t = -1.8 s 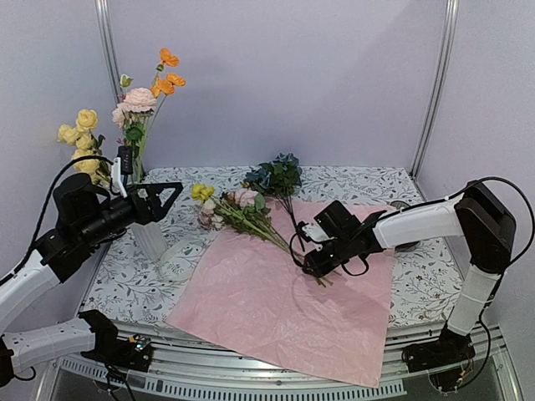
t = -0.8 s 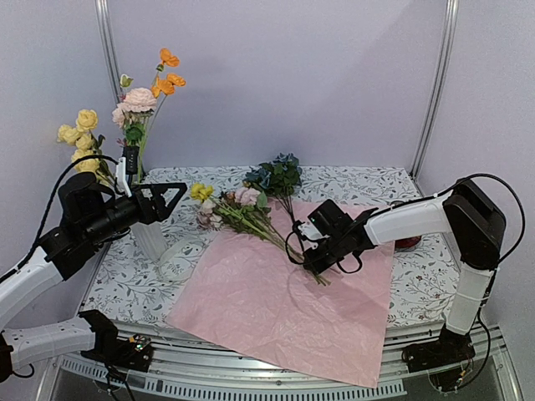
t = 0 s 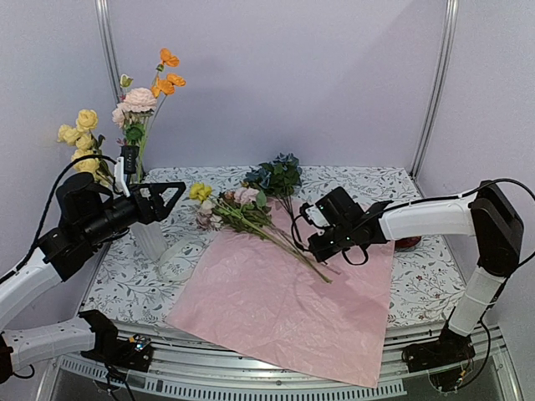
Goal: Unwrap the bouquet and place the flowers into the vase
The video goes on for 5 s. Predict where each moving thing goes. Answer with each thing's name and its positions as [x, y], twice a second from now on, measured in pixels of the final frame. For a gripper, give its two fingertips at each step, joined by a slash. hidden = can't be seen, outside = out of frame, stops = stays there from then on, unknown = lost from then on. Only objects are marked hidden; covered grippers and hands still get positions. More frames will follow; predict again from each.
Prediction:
white and mauve rose stem: [249, 229] [249, 229] [249, 229] [249, 229] [249, 229] [249, 229] [250, 223] [260, 186] [259, 127] [256, 97] [241, 96]
robot's left gripper: [166, 186]/[184, 186] [166, 186]/[184, 186] [166, 186]/[184, 186] [166, 186]/[185, 186] [166, 186]/[185, 186] [166, 186]/[185, 186] [167, 187]/[186, 187] [176, 188]/[194, 185] [221, 193]/[239, 192] [253, 151]/[265, 153] [253, 130]/[260, 134]
robot's right gripper: [311, 249]/[313, 248] [307, 261]/[311, 259] [308, 262]/[314, 258] [306, 259]/[311, 256] [308, 258]/[313, 255] [305, 256]/[310, 253] [306, 250]/[307, 250] [312, 221]/[313, 221] [321, 203]/[322, 203] [323, 198]/[324, 198] [306, 211]/[306, 210]

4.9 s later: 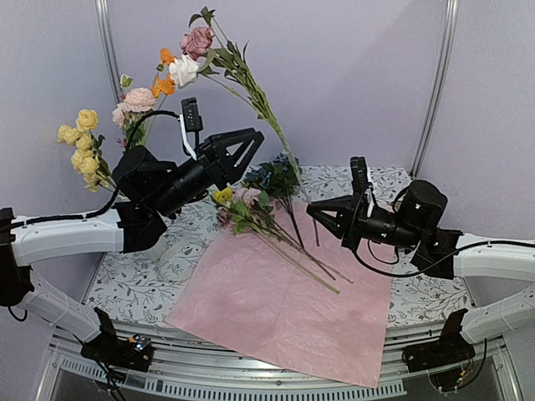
white and mauve rose stem: [242, 95] [234, 104] [231, 111] [230, 115] [202, 125] [135, 123] [108, 123] [68, 93] [70, 98] [89, 116] [101, 129]
robot's left gripper: [253, 131]/[261, 135] [254, 129]/[259, 133] [255, 130]/[260, 134] [258, 133]/[259, 133] [233, 142]/[233, 142] [163, 141]/[163, 141] [130, 149]/[130, 149] [83, 103]/[83, 103] [83, 97]/[83, 97] [102, 125]/[102, 125] [117, 145]/[117, 145]
robot's right gripper: [308, 209]/[308, 208] [300, 216]/[300, 216] [296, 220]/[297, 219] [294, 228]/[298, 217] [307, 217]/[323, 195] [322, 206]/[351, 187] [330, 218]/[361, 203] stops

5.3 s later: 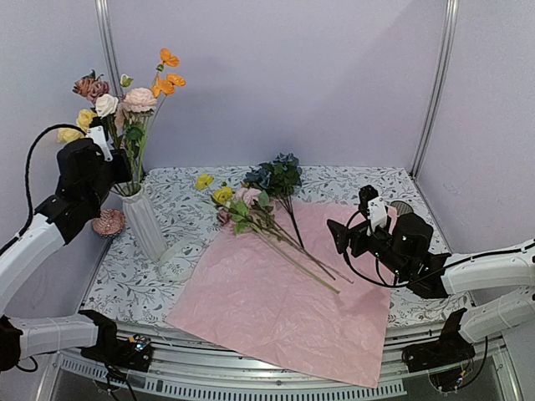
white and mauve rose stem: [108, 135] [106, 146] [106, 156] [107, 165] [107, 175] [102, 177] stops
robot's left gripper: [120, 153]/[120, 152] [113, 159]/[126, 155] [107, 160]/[123, 154] [112, 178]/[128, 172] [109, 187]/[135, 176] [104, 200]/[133, 186] [110, 224]/[135, 208] [123, 254]/[144, 232] [125, 260]/[138, 234] [134, 258]/[147, 235] [153, 264]/[163, 247]
robot's right gripper: [329, 221]/[359, 206] [328, 222]/[358, 207] [328, 222]/[358, 207] [328, 223]/[358, 208] [328, 223]/[358, 208] [328, 223]/[358, 208] [328, 223]/[358, 208] [327, 224]/[357, 209] [326, 225]/[356, 210] [321, 226]/[350, 211] [308, 233]/[335, 219]

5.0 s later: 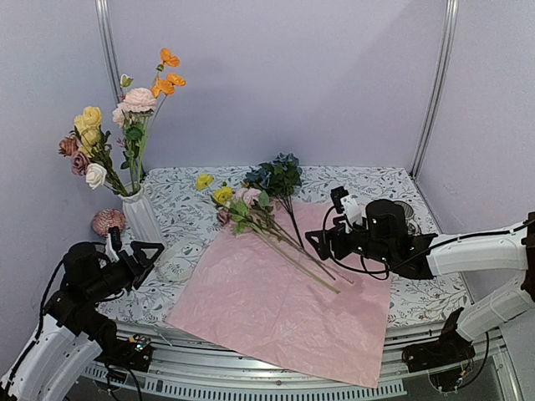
yellow poppy stem: [255, 227] [255, 227] [255, 227] [255, 227] [255, 227] [255, 227] [258, 205] [249, 167] [228, 129] [206, 130] [184, 145]
robot's left gripper: [154, 265]/[164, 247] [169, 263]/[179, 249] [170, 257]/[179, 245] [171, 253]/[180, 241] [173, 255]/[183, 243] [173, 254]/[183, 243] [178, 253]/[187, 242] [190, 222]/[198, 216] [200, 180]/[204, 184] [199, 160]/[202, 168] [195, 160]/[196, 162]
robot's right gripper: [307, 234]/[334, 221] [297, 250]/[316, 240] [294, 262]/[307, 254] [295, 272]/[305, 264] [296, 272]/[303, 266] [299, 272]/[303, 270] [300, 265]/[301, 264] [306, 222]/[307, 221] [291, 225]/[291, 223] [268, 259]/[268, 257] [263, 264]/[264, 263]

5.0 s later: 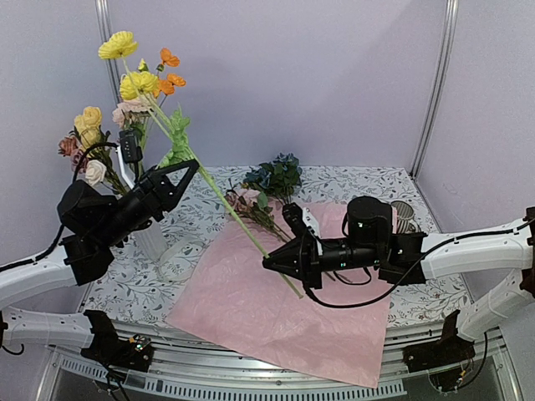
yellow poppy stem: [182, 146] [164, 131] [146, 116] [123, 99] [100, 79] [84, 65] [98, 80] [112, 94] [119, 109] [121, 125] [124, 138]
robot's left gripper: [196, 160]/[196, 162] [200, 166]/[200, 166] [178, 154]/[178, 154] [132, 118]/[132, 118] [115, 92]/[115, 92] [85, 66]/[85, 66] [114, 95]/[115, 95] [113, 113]/[113, 113] [119, 134]/[119, 134] [103, 137]/[127, 132] [92, 122]/[117, 115]
robot's right gripper: [263, 264]/[264, 263] [260, 268]/[263, 253] [279, 230]/[306, 205] [303, 214]/[338, 194] [308, 221]/[343, 201] [307, 224]/[341, 205] stops

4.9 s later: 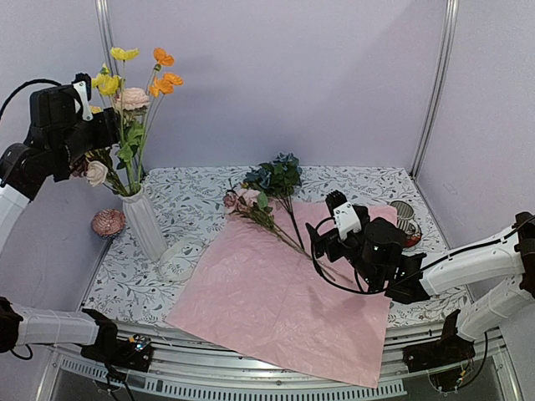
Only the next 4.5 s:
robot's left gripper: [93, 125]/[118, 119] [120, 103]/[137, 97] [197, 134]/[217, 136] [215, 184]/[245, 186] [223, 207]/[255, 207] [223, 213]/[254, 209] [217, 216]/[248, 211] [217, 212]/[248, 207] stops
robot's right gripper: [307, 225]/[341, 206] [299, 231]/[332, 210] [301, 228]/[330, 208] [311, 237]/[338, 223] [311, 248]/[332, 240] [312, 255]/[328, 250] [312, 260]/[323, 257] [315, 265]/[322, 262] [314, 262]/[321, 259] [312, 260]/[317, 258]

